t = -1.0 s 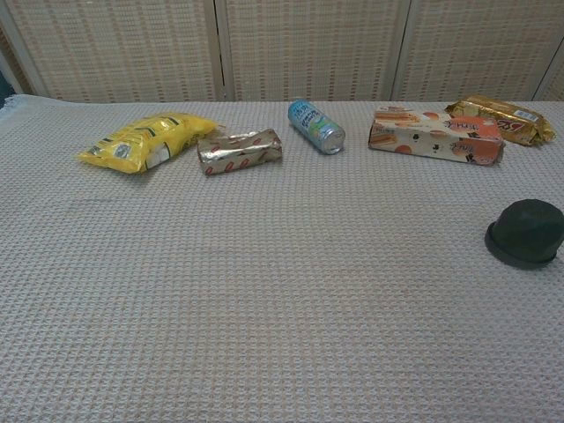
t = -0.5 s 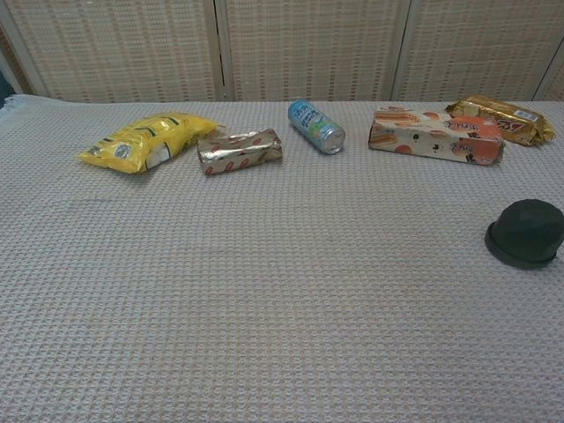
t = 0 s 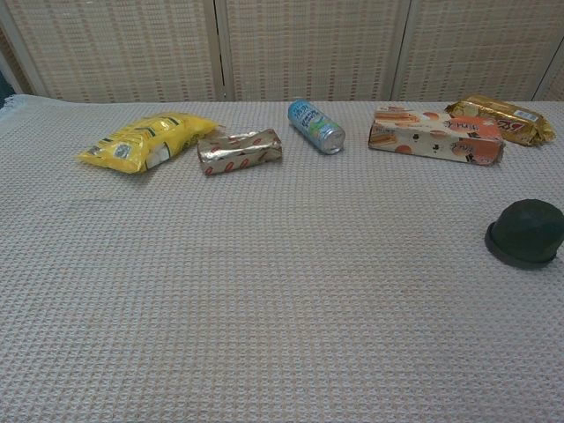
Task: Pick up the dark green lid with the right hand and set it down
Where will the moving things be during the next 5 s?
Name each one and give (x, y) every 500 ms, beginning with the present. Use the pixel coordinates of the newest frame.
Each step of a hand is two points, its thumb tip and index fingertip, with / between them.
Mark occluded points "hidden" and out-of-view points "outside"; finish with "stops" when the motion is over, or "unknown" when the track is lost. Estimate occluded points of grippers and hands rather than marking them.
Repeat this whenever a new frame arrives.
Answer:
dark green cup-shaped lid: (527, 230) (527, 230) (527, 230) (527, 229) (525, 221) (531, 200) (546, 120) hidden (561, 99) (562, 135) (562, 197)
dark green round tray: (521, 243) (521, 243) (521, 243) (520, 242) (518, 235) (524, 212) (534, 130) hidden (548, 107) (561, 142) (562, 208)
black five-fingered robot hand: outside (562, 225)/(531, 163) (548, 252)/(504, 191) (541, 262)/(499, 201) (532, 254)/(497, 208) (535, 232)/(506, 184) (547, 163)/(518, 92) outside (562, 142)/(536, 66) (562, 174)/(546, 107) (562, 231)/(546, 177)

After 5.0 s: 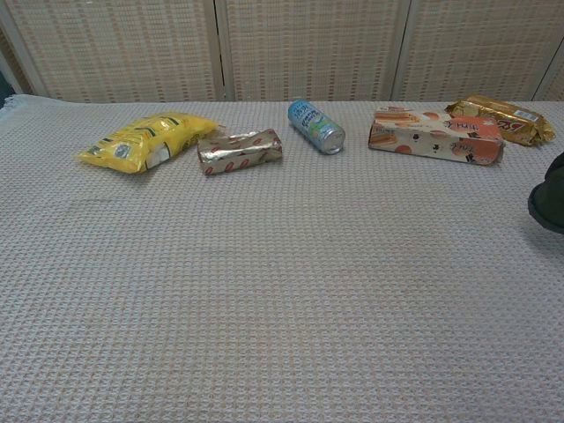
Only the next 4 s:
dark green cup-shaped lid: (562, 197) (546, 206) (542, 221) (554, 228) (558, 229) (552, 223) (558, 206) hidden hidden
dark green round tray: (562, 208) (538, 217) (535, 234) (547, 242) (551, 244) (545, 239) stops
black five-fingered robot hand: (562, 231)/(546, 177) (548, 237)/(518, 188) (549, 252)/(514, 200) (560, 257)/(525, 194) (562, 249)/(536, 194) (562, 235)/(540, 191) outside outside outside

